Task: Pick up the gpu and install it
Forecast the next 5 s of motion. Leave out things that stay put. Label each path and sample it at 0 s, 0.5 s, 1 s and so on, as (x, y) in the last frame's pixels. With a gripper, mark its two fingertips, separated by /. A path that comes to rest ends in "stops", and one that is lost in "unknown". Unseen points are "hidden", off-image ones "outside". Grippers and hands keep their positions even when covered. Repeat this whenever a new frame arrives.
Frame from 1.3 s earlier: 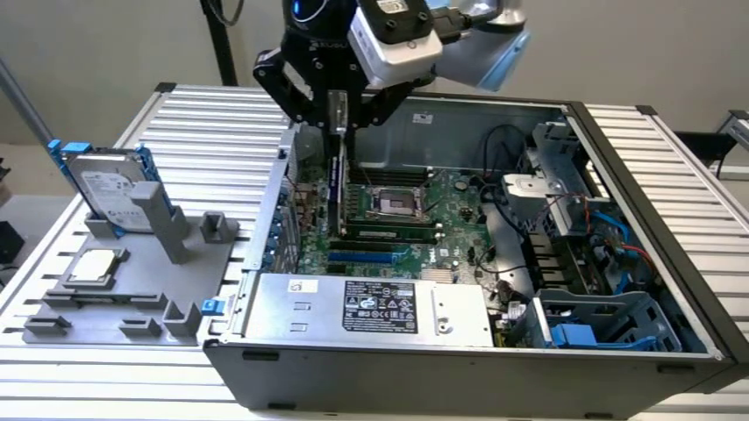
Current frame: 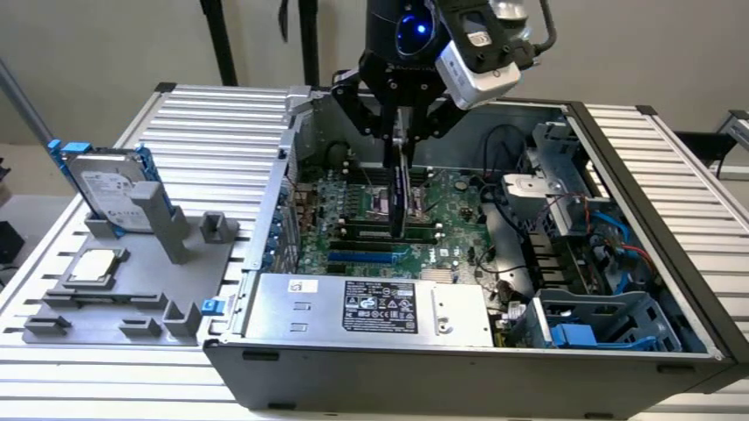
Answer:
black graphics card: (399, 179) (406, 181) (414, 183) stops
gripper: (378, 195)/(365, 195) (393, 199)/(380, 199) (398, 202)/(385, 202) stops

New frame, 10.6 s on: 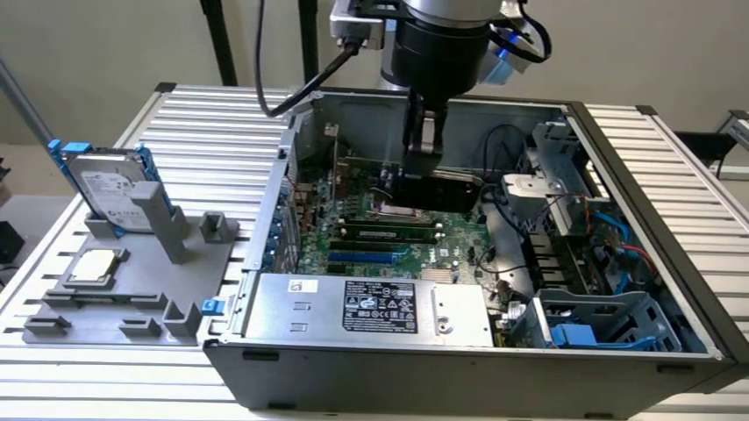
black graphics card: (406, 185) (391, 189) (377, 195) (373, 205) (369, 214) (365, 224) (361, 231) (360, 234) stops
gripper: (383, 208)/(385, 217) (373, 213)/(375, 222) (357, 218)/(359, 228) (350, 224)/(351, 233) (346, 229)/(348, 239) (342, 243)/(344, 253) (336, 254)/(337, 264) (334, 260)/(335, 269) stops

